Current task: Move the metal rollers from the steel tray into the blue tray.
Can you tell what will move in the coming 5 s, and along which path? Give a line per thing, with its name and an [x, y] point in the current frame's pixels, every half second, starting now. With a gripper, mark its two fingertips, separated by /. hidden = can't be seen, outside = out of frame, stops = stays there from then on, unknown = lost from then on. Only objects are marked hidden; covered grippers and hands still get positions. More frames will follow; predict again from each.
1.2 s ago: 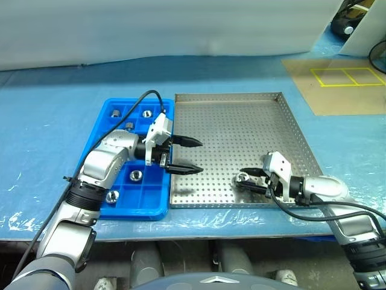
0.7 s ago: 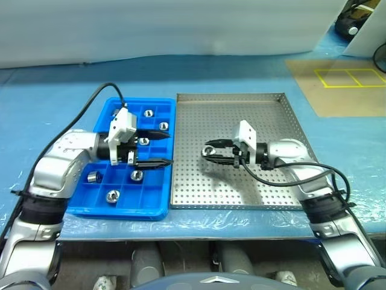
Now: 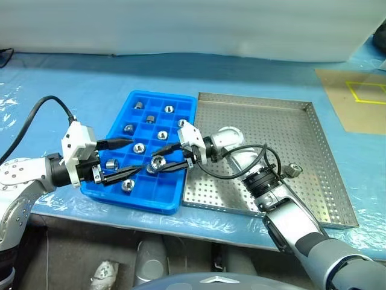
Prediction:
shiny metal roller: [158, 163] [168, 149] [173, 150] [173, 154] [166, 156] [155, 158] [152, 159] [151, 159] hidden hidden hidden
shiny metal roller: [293, 170] [293, 170] [293, 170] hidden hidden [276, 156] [278, 158] [276, 160] [221, 162] [166, 164] [162, 182]
left gripper: [134, 141]/[145, 166] [135, 138]/[146, 163] [140, 138]/[150, 163] [160, 135]/[166, 159] [184, 136]/[188, 161] [207, 142]/[208, 166] [213, 143]/[213, 167] [207, 143]/[208, 166] [175, 142]/[180, 166] [143, 141]/[153, 166] [124, 172]/[134, 204]
right gripper: [151, 154]/[155, 171] [162, 142]/[164, 155] [169, 137]/[168, 156] [194, 116]/[189, 139] [231, 124]/[220, 144] [262, 140]/[247, 156] [271, 148]/[257, 161] [265, 150]/[256, 159] [205, 155]/[203, 168] [145, 159]/[149, 176] [141, 182]/[147, 198]

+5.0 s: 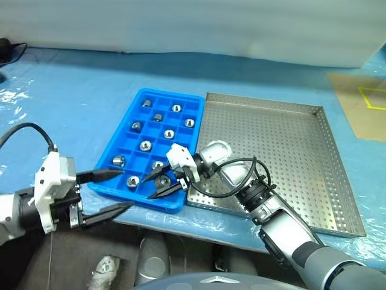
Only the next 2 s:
shiny metal roller: hidden hidden [179, 153] [167, 156] [159, 157]
shiny metal roller: [162, 182] [172, 179] [171, 186] [162, 193] [155, 195]
left gripper: [124, 172]/[134, 204] [134, 167]/[144, 198] [143, 151]/[152, 180] [171, 138]/[176, 162] [183, 140]/[185, 162]
right gripper: [141, 182]/[147, 198] [151, 178]/[159, 195] [161, 153]/[166, 177] [218, 132]/[213, 153] [244, 126]/[233, 144]

